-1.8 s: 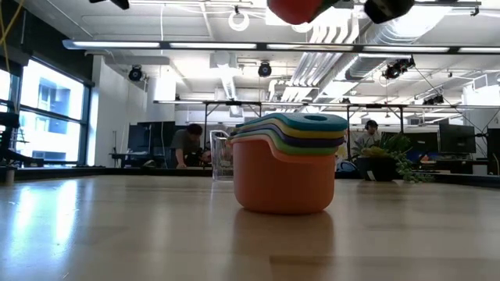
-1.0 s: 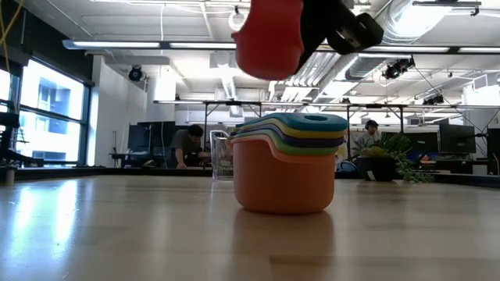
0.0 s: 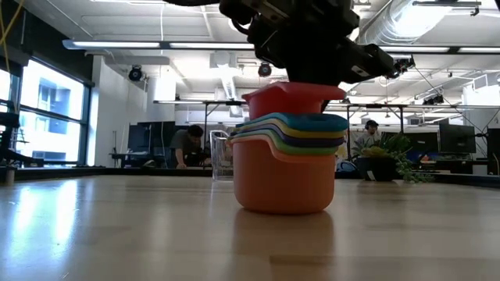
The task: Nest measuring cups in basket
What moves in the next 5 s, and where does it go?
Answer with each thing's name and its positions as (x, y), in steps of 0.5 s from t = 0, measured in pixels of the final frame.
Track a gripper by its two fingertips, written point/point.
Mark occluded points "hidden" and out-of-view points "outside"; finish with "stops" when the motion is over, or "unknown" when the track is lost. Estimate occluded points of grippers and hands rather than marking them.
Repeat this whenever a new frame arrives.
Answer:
red measuring cup: (290, 108) (287, 112) (285, 129) (285, 133) stops
robot's right gripper: (307, 124)/(307, 125) (303, 127)/(305, 127) (299, 125)/(311, 129) (304, 89)/(315, 95) (306, 41)/(314, 47) (314, 4)/(321, 11) (315, 0)/(322, 8) outside/(320, 5) stops

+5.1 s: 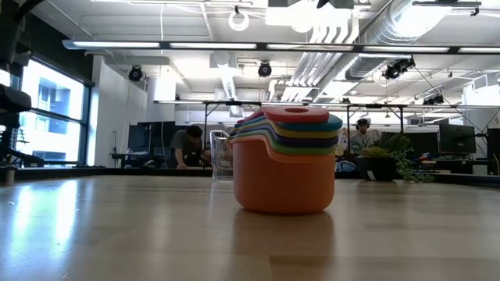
blue measuring cup: hidden hidden hidden (68, 35) (175, 22) (208, 25) (241, 28) (262, 40) (273, 57) (284, 75) (282, 75)
robot's left gripper: outside outside outside (103, 54)/(103, 54) (212, 23)/(212, 23) outside (252, 16)/(252, 16) (289, 44)/(289, 44) (292, 67)/(292, 67) (295, 78)/(294, 78) (295, 78)/(292, 78)
robot's right gripper: (310, 1)/(318, 8) (311, 2)/(319, 9) (312, 2)/(320, 9) (308, 4)/(315, 11) (296, 26)/(304, 31) (291, 32)/(299, 36) (292, 32)/(299, 36) (296, 34)/(303, 38) stops

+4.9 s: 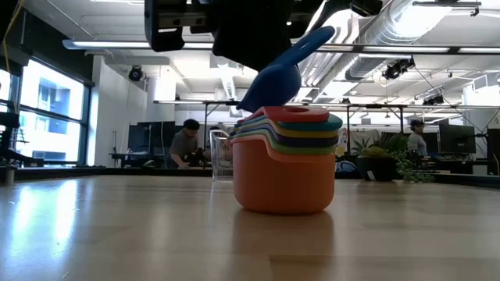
blue measuring cup: (282, 74) (280, 80) (290, 122) stops
robot's left gripper: (295, 78)/(292, 78) (294, 78)/(291, 79) (299, 77)/(285, 81) (273, 88)/(265, 90) (209, 43)/(202, 40) outside outside outside outside (148, 80)/(134, 69) (222, 135)/(216, 127)
robot's right gripper: (299, 36)/(306, 39) (299, 36)/(306, 39) (299, 35)/(306, 39) (301, 31)/(309, 35) (333, 19)/(341, 23) outside outside (373, 10)/(395, 22) (357, 75)/(380, 85) (342, 108)/(365, 116) (348, 114)/(371, 122)

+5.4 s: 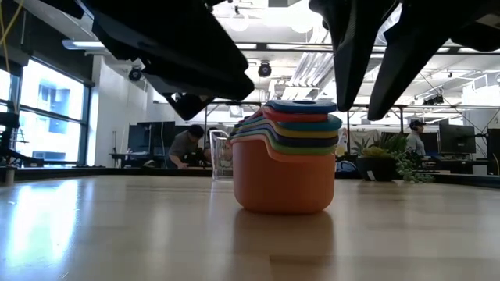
robot's left gripper: (251, 91)/(246, 76) (261, 103)/(257, 91) (267, 99)/(264, 86) (222, 5)/outside outside outside outside outside outside stops
robot's right gripper: (347, 114)/(370, 121) (342, 112)/(366, 119) (341, 111)/(365, 119) (340, 108)/(363, 115) (336, 63)/(354, 70) (306, 42)/(318, 49) (302, 23)/(311, 29) (306, 21)/(315, 28) (308, 11)/(328, 23) outside outside

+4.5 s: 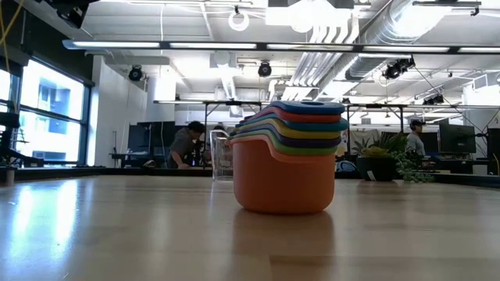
orange measuring cup: (284, 174) (284, 174) (284, 174) (284, 174) (284, 174) (284, 174) (284, 174) (284, 174) (284, 174) (292, 173) (299, 170)
green measuring cup: (285, 165) (285, 165) (285, 165) (285, 165) (285, 165) (285, 165) (285, 165) (285, 165) (285, 165) (295, 163) (300, 160)
purple measuring cup: (287, 158) (287, 158) (287, 158) (287, 158) (287, 158) (287, 158) (287, 158) (287, 158) (287, 158) (297, 156) (301, 153)
yellow measuring cup: (287, 150) (287, 150) (287, 150) (287, 150) (287, 150) (287, 150) (287, 150) (287, 150) (287, 150) (298, 149) (301, 145)
teal measuring cup: (291, 141) (291, 141) (291, 141) (291, 141) (291, 141) (291, 141) (291, 141) (291, 141) (291, 141) (302, 141) (303, 137)
red measuring cup: (290, 133) (290, 133) (290, 133) (290, 133) (290, 133) (290, 133) (290, 133) (290, 133) (290, 133) (302, 132) (305, 129)
blue measuring cup: (294, 123) (294, 123) (294, 123) (294, 123) (294, 123) (294, 123) (294, 123) (294, 123) (294, 123) (306, 123) (309, 120)
robot's right gripper: outside outside outside outside outside/(315, 26) (247, 13)/(345, 62) (241, 63)/(353, 111) (240, 116)/(355, 158) (237, 160)/(345, 194) (263, 178)/(334, 198) (278, 181)/(316, 192)

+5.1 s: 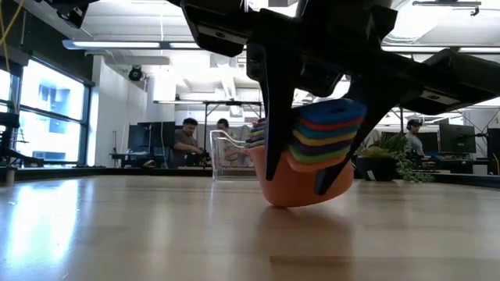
orange measuring cup: (301, 169) (304, 163) (308, 158) (304, 158) (302, 158) (311, 161) (320, 164) (318, 162) (298, 154) stops
green measuring cup: (301, 159) (300, 154) (299, 149) (294, 148) (291, 148) (300, 155) (309, 163) (306, 165) (286, 157) stops
purple measuring cup: (302, 152) (299, 147) (296, 142) (291, 140) (287, 140) (295, 151) (303, 162) (299, 165) (280, 158) stops
yellow measuring cup: (302, 144) (298, 139) (294, 133) (287, 130) (284, 130) (290, 145) (296, 160) (293, 166) (275, 158) stops
teal measuring cup: (303, 137) (298, 130) (292, 123) (285, 122) (281, 121) (285, 140) (290, 159) (286, 167) (270, 160) stops
red measuring cup: (305, 129) (299, 121) (292, 114) (284, 112) (280, 112) (281, 135) (283, 158) (279, 169) (264, 162) stops
blue measuring cup: (309, 119) (301, 111) (293, 102) (285, 101) (281, 100) (278, 121) (275, 142) (272, 150) (267, 139) (268, 129) (263, 126)
robot's right gripper: (277, 181)/(317, 193) (262, 176)/(298, 188) (256, 173)/(277, 180) (247, 169)/(267, 177) (241, 166)/(266, 176) (244, 166)/(295, 186) (247, 167)/(293, 185) (259, 171)/(288, 182) (241, 157)/(258, 165) (238, 151)/(248, 157) (233, 147)/(243, 153)

